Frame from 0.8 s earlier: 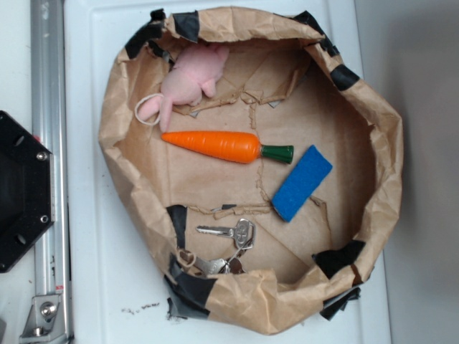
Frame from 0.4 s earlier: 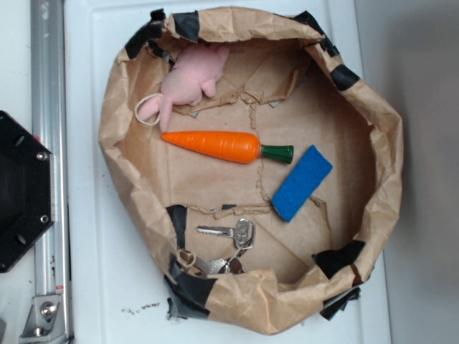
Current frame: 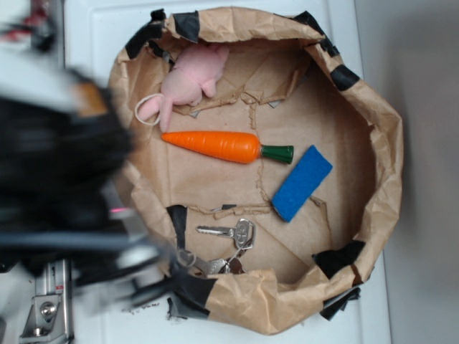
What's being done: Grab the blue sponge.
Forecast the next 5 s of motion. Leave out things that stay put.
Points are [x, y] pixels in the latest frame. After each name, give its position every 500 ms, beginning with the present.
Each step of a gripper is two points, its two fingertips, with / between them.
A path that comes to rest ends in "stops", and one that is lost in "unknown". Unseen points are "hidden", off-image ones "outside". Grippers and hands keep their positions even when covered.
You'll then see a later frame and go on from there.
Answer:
blue sponge: [302, 183] [302, 183] [302, 183] [302, 183] [302, 183] [294, 186] [278, 188] [286, 191] [290, 195] [281, 182] [273, 167]
orange toy carrot: [227, 147] [227, 147] [227, 149] [227, 153] [227, 158] [222, 158] [211, 155] hidden hidden hidden [217, 153]
black robot gripper: [61, 168]/[97, 197] [169, 149]/[214, 180] [242, 140]/[291, 173] [260, 148]/[310, 181] [278, 155]/[328, 189] [274, 160]/[321, 190] [257, 166]/[301, 186] [269, 172]/[313, 197] [277, 177]/[317, 201] [277, 163]/[303, 190] [276, 147]/[292, 182]

